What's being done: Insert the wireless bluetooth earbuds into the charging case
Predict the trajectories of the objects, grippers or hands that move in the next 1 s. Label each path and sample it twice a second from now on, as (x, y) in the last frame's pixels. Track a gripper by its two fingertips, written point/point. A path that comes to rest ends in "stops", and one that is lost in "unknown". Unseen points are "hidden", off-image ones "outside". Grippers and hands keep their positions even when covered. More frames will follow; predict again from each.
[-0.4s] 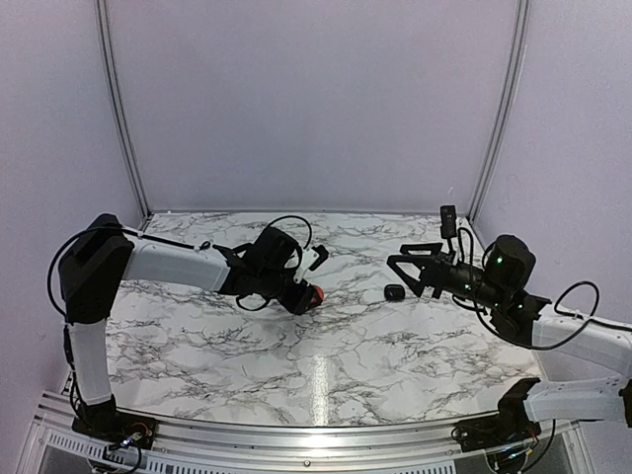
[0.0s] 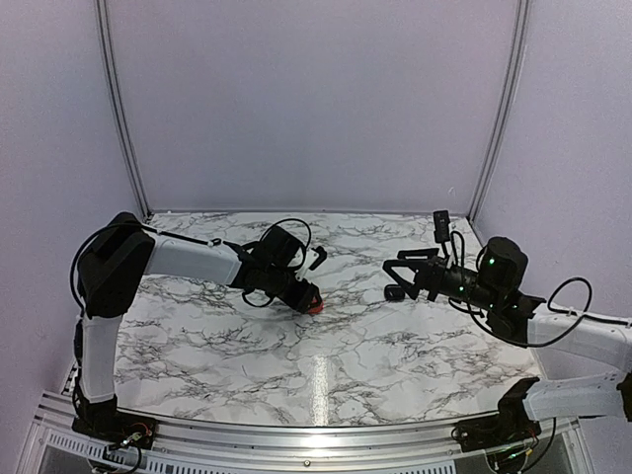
robot's left gripper: (303, 293)/(318, 303) (292, 285)/(319, 302) (204, 239)/(234, 233)
robot's right gripper: (386, 264)/(400, 255) (383, 266)/(401, 260) (401, 257)/(425, 258)

